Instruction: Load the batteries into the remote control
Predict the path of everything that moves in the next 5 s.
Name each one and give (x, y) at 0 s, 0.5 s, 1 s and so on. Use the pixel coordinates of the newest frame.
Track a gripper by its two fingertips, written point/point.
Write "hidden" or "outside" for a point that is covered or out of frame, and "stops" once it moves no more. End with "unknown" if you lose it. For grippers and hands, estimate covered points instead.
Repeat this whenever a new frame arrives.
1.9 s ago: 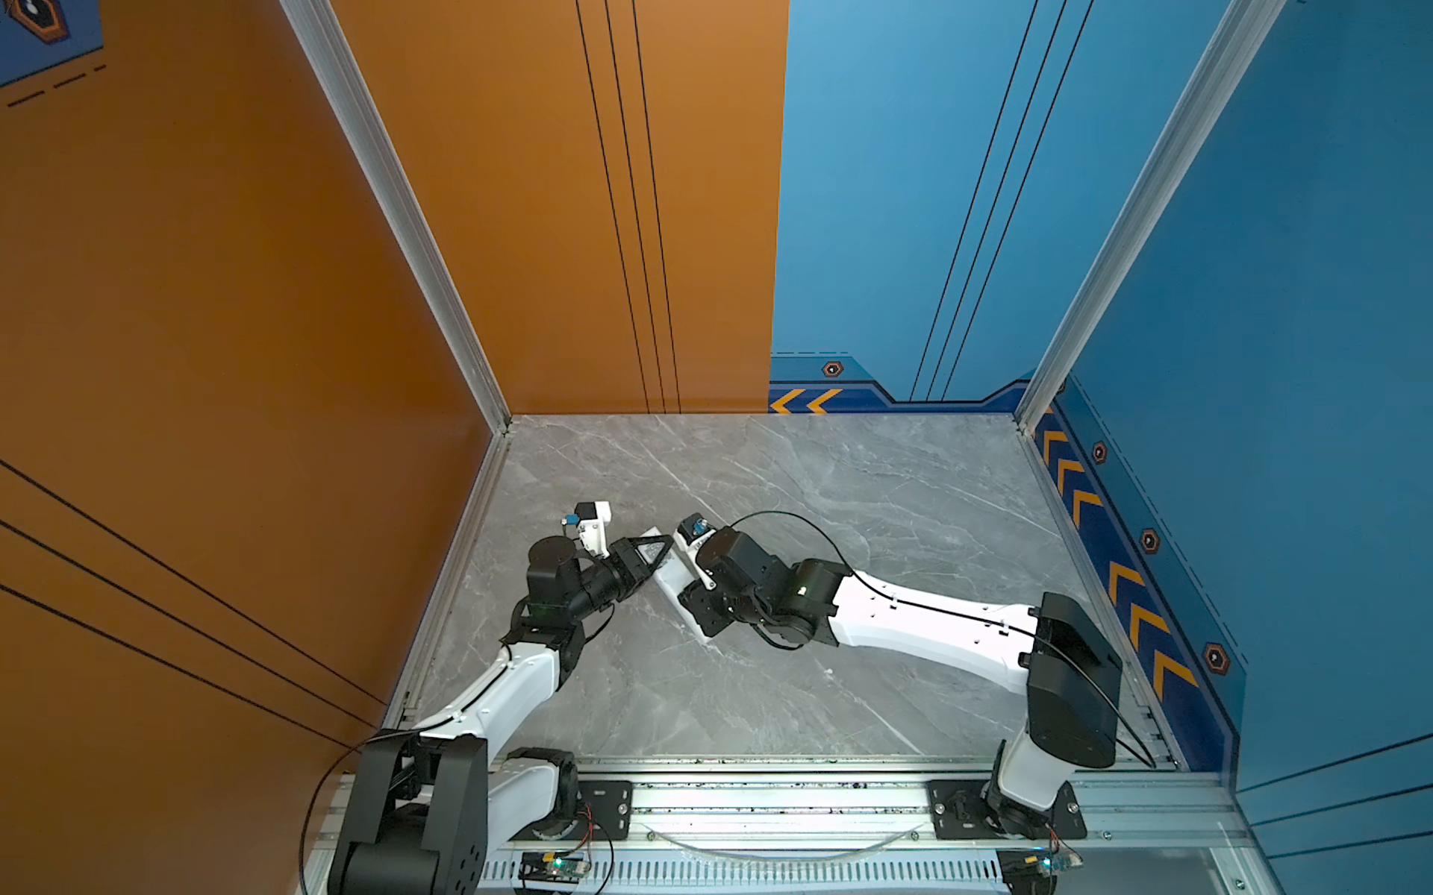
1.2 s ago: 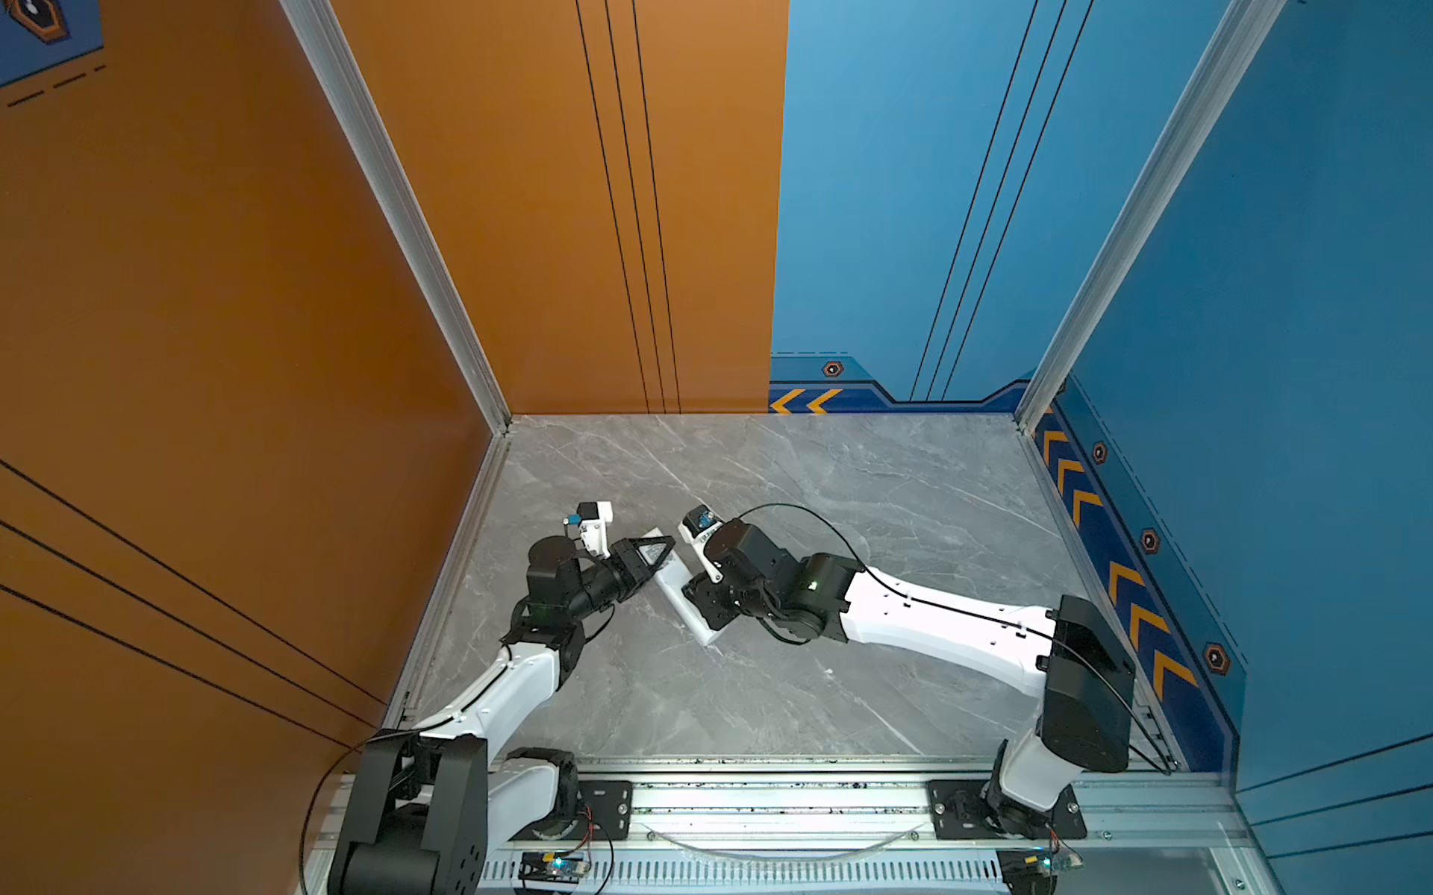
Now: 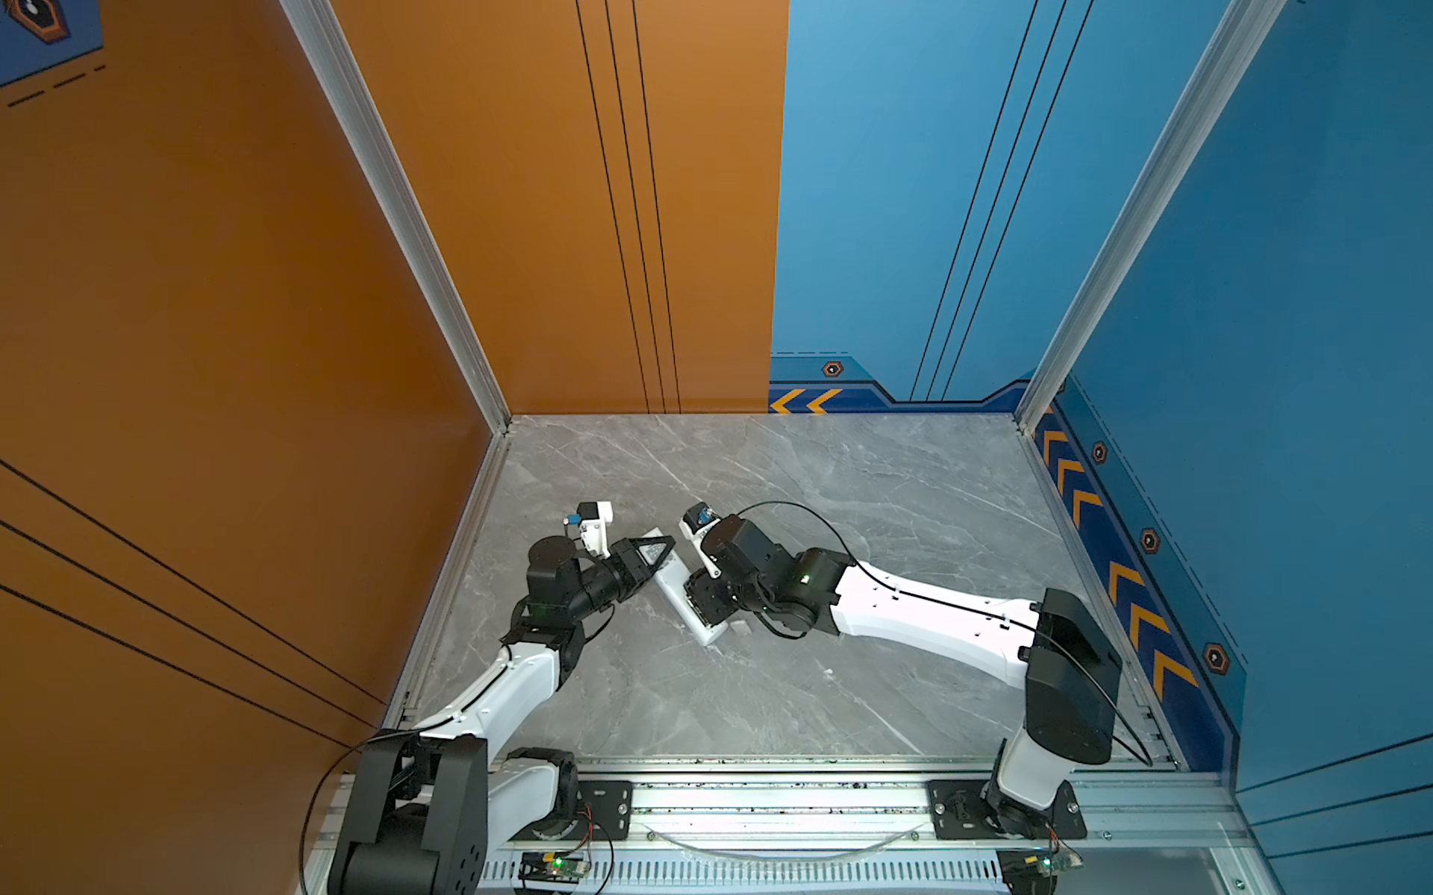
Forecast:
white remote control: (681, 586) (679, 587) (668, 592) (655, 597) stops
black battery: (696, 609) (695, 609) (686, 612) (673, 618) (670, 618) stops
robot's left gripper: (669, 545)/(672, 541) (665, 544)/(668, 540) (653, 553)/(656, 549) (633, 559)/(638, 555) stops
robot's right gripper: (689, 585)/(707, 573) (721, 573)/(742, 561) (762, 621)/(783, 611) (746, 647)/(769, 641) (748, 643)/(770, 638) (736, 619)/(758, 613) (722, 609)/(743, 600) stops

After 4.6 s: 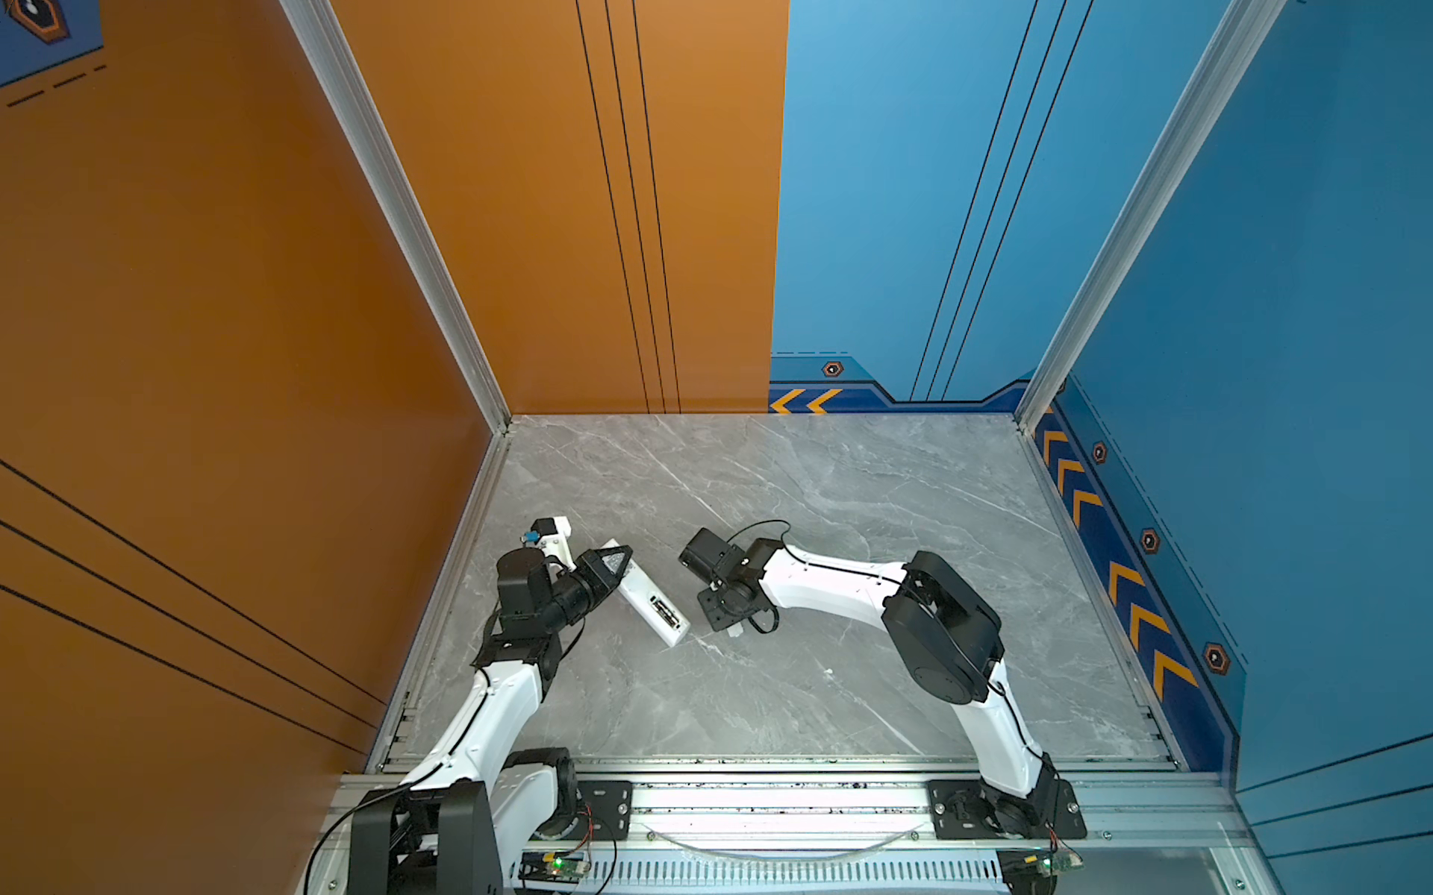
white remote control: (645, 593) (645, 593) (645, 593) (647, 593) (647, 593) (647, 593) (648, 593) (654, 595) (680, 601) (701, 593) (711, 585)
white battery cover: (732, 622) (736, 623) (739, 624) (739, 624) (739, 624) (739, 624) (739, 624) (744, 622) (766, 613) hidden hidden
black battery: (663, 611) (663, 611) (663, 611) (665, 613) (665, 613) (665, 613) (667, 613) (674, 616) (696, 626) (717, 619) (726, 608)
robot's left gripper: (625, 555)/(629, 550) (624, 554)/(629, 549) (625, 555)/(629, 550) (626, 554)/(631, 550) (626, 554)/(631, 550) (626, 555)/(631, 550) (629, 555)/(633, 550) (635, 556)/(639, 551) (667, 560)/(673, 557) (701, 547)/(706, 544) (708, 539)/(713, 536)
robot's right gripper: (719, 612)/(735, 604) (727, 613)/(738, 607) (727, 613)/(741, 605) (726, 614)/(741, 606) (723, 613)/(737, 606) (725, 611)/(736, 606) (724, 610)/(735, 604) (733, 613)/(743, 608) (754, 588)/(764, 583) (757, 572)/(766, 567) (739, 577)/(748, 570)

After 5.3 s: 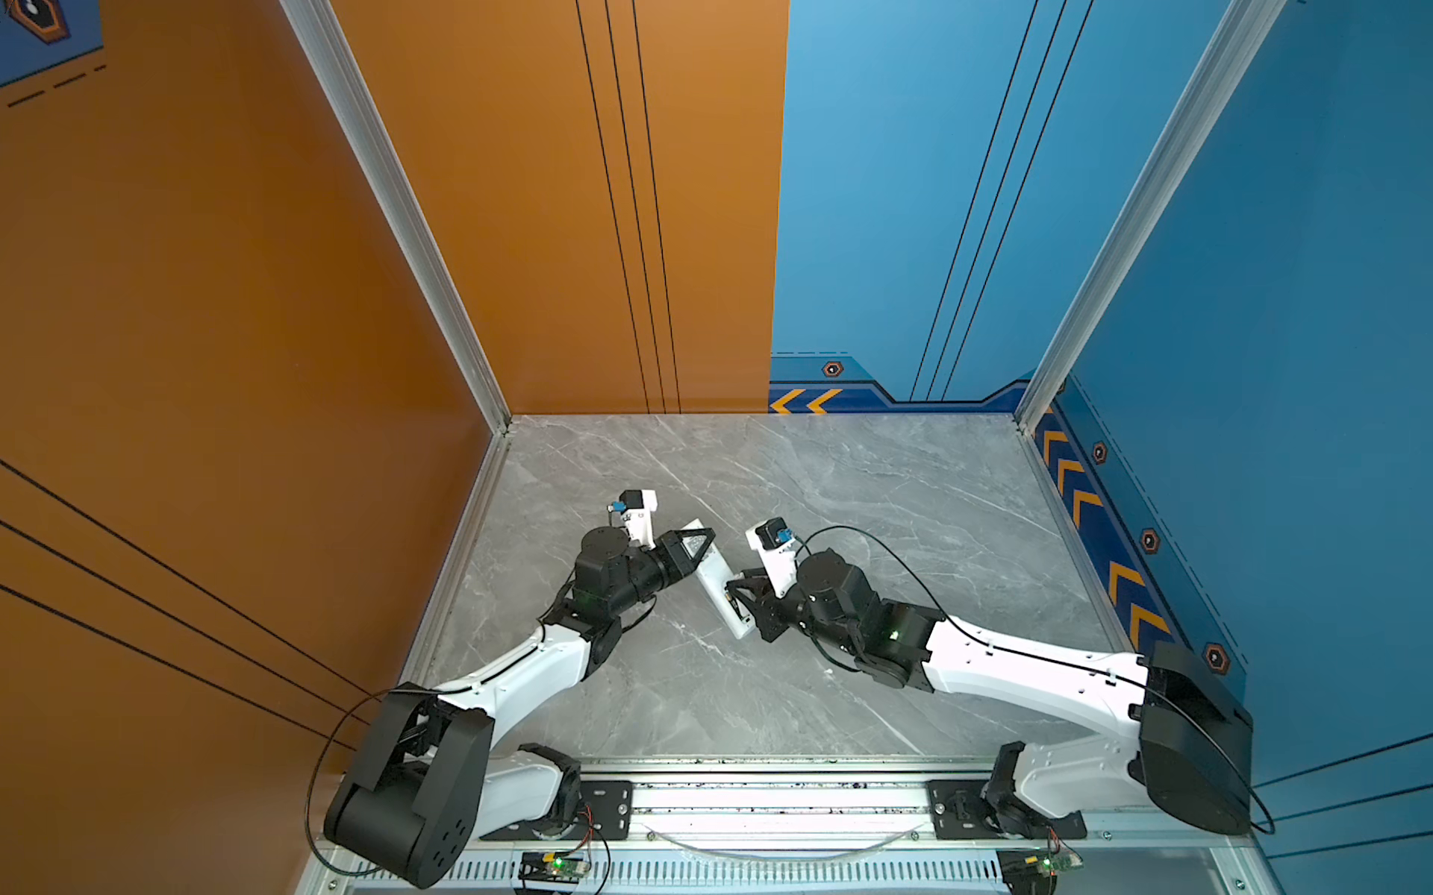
robot's right gripper: (733, 583)/(742, 576) (731, 586)/(740, 579) (731, 587)/(740, 580) (732, 588)/(740, 581) (731, 589)/(740, 581) (731, 589)/(740, 582) (722, 599)/(742, 582) (723, 600)/(753, 574) (735, 590)/(767, 561) stops

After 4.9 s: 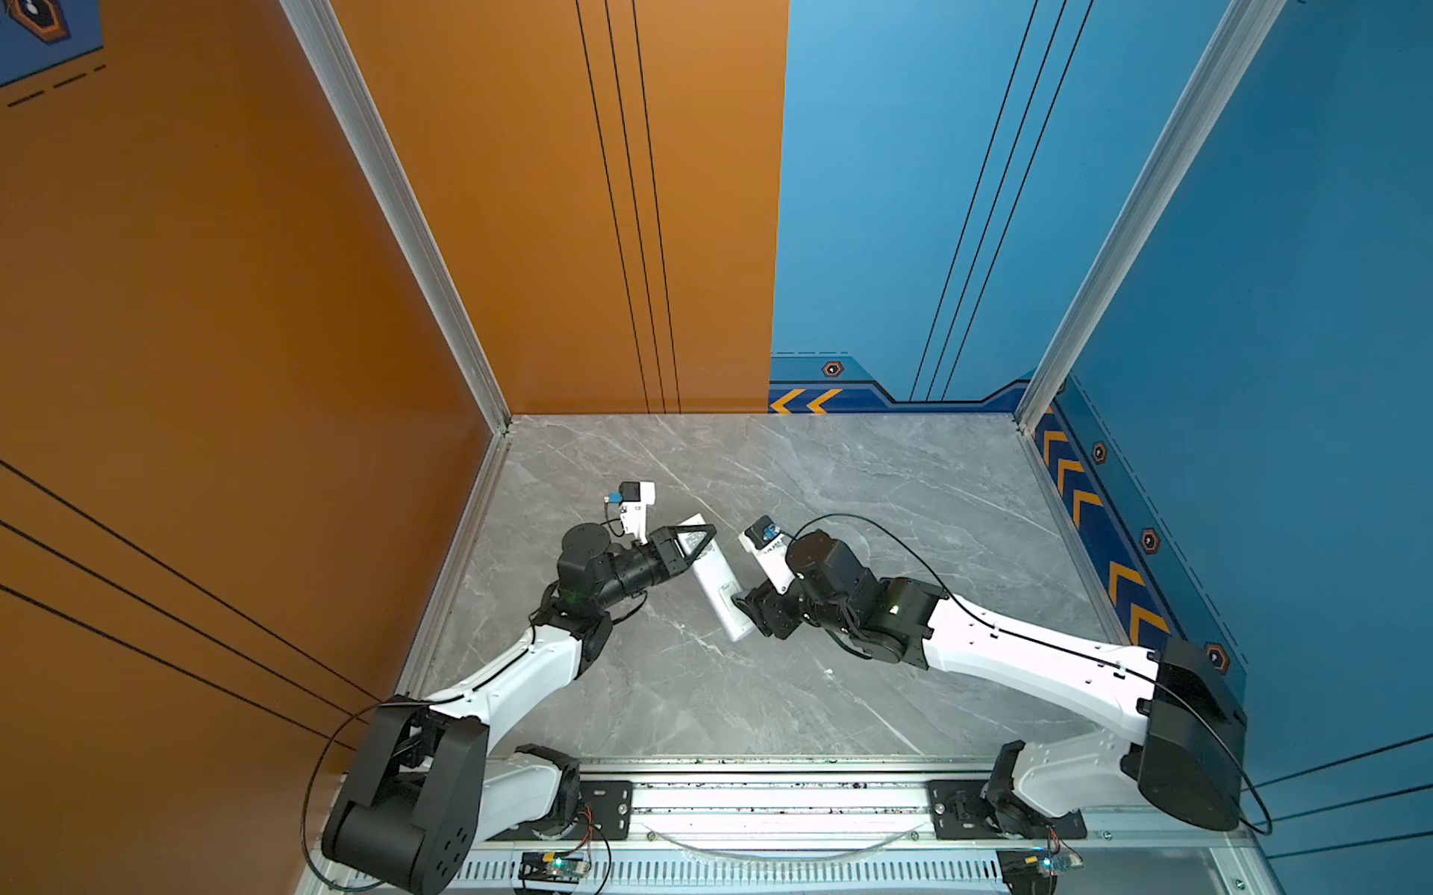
white remote control: (716, 577) (714, 575) (709, 576) (702, 578) (697, 580) (695, 578) (692, 575) (692, 575) (692, 575) (715, 558) (738, 539)
white battery cover: (730, 606) (728, 604) (722, 606) (715, 606) (711, 606) (708, 605) (706, 602) (705, 602) (705, 602) (728, 585) (750, 566)
robot's left gripper: (710, 532)/(714, 529) (709, 531)/(713, 529) (705, 534)/(709, 532) (692, 535)/(697, 532) (687, 540)/(691, 536) (682, 536)/(687, 532) (680, 535)/(685, 531) (680, 535)/(684, 531) (678, 535)/(683, 531) (666, 539)/(687, 520) (673, 525)/(693, 514)
robot's right gripper: (736, 597)/(766, 571) (737, 595)/(766, 570) (735, 595)/(764, 571) (728, 601)/(769, 566) (709, 618)/(752, 579) (703, 628)/(744, 591) (703, 623)/(734, 595) (703, 625)/(729, 602) (705, 623)/(723, 607) (730, 610)/(749, 599) (746, 583)/(762, 572)

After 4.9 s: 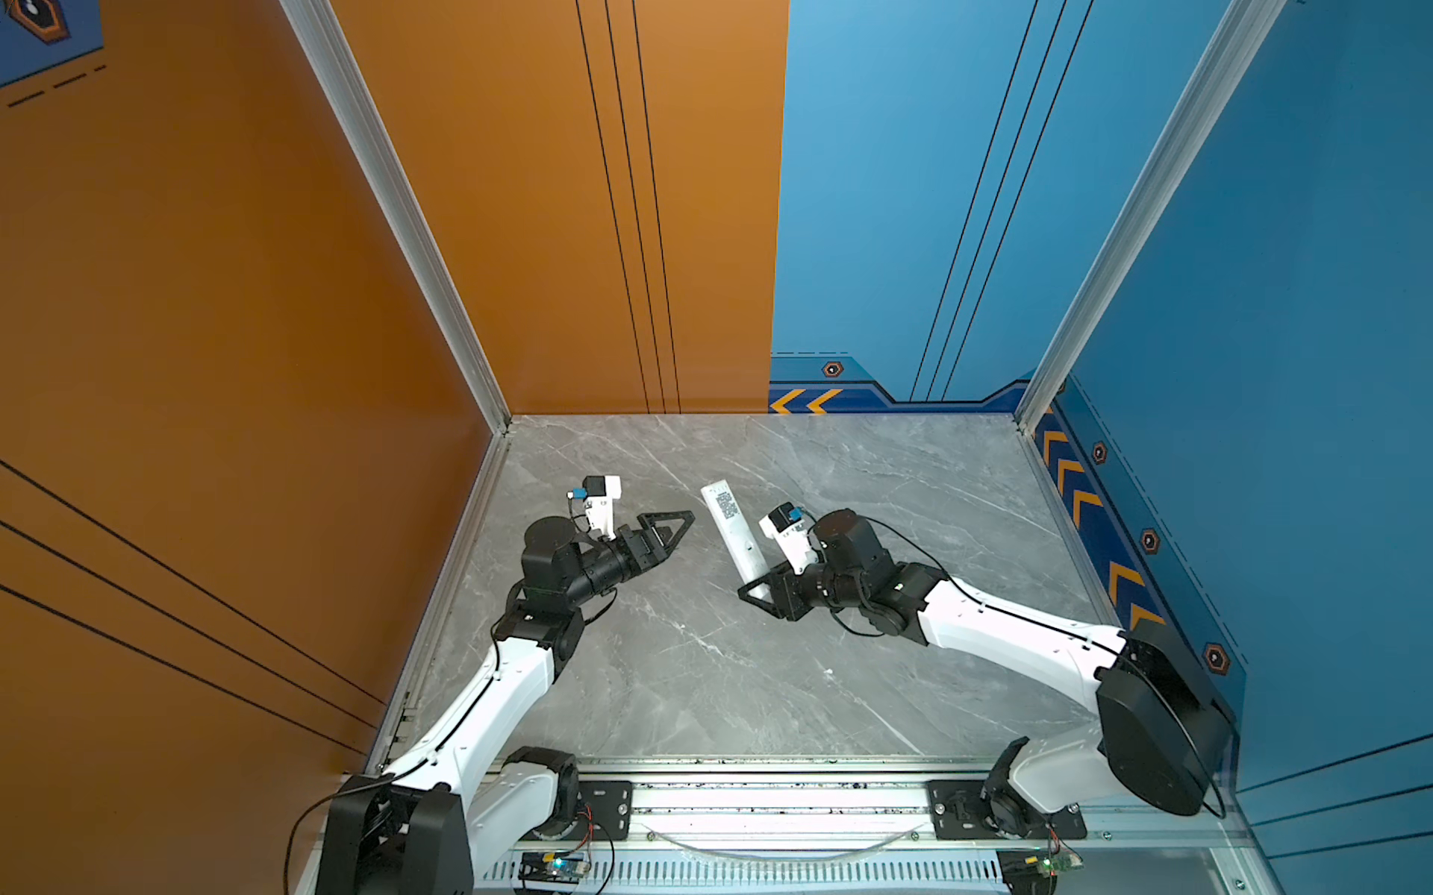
white remote control: (739, 541) (737, 527) (735, 509) (733, 507) (730, 510) (730, 512) (732, 512) (714, 515) (695, 538) (691, 563) (687, 588)
robot's left gripper: (671, 530)/(691, 517) (692, 520)/(708, 520) (712, 515)/(725, 524) (728, 509)/(737, 521) (738, 513)/(743, 521) (739, 513)/(744, 521) (740, 514)/(745, 520) (718, 512)/(729, 513) (689, 547)/(711, 544) (680, 569)/(705, 567) (679, 591)/(706, 591)
robot's right gripper: (744, 591)/(760, 580) (740, 583)/(749, 572) (734, 570)/(736, 558) (733, 572)/(733, 561) (732, 577)/(732, 565) (732, 578)/(732, 566) (730, 592)/(738, 567) (741, 591)/(760, 561) (757, 586)/(791, 557) (768, 586)/(809, 558) (769, 587)/(812, 559)

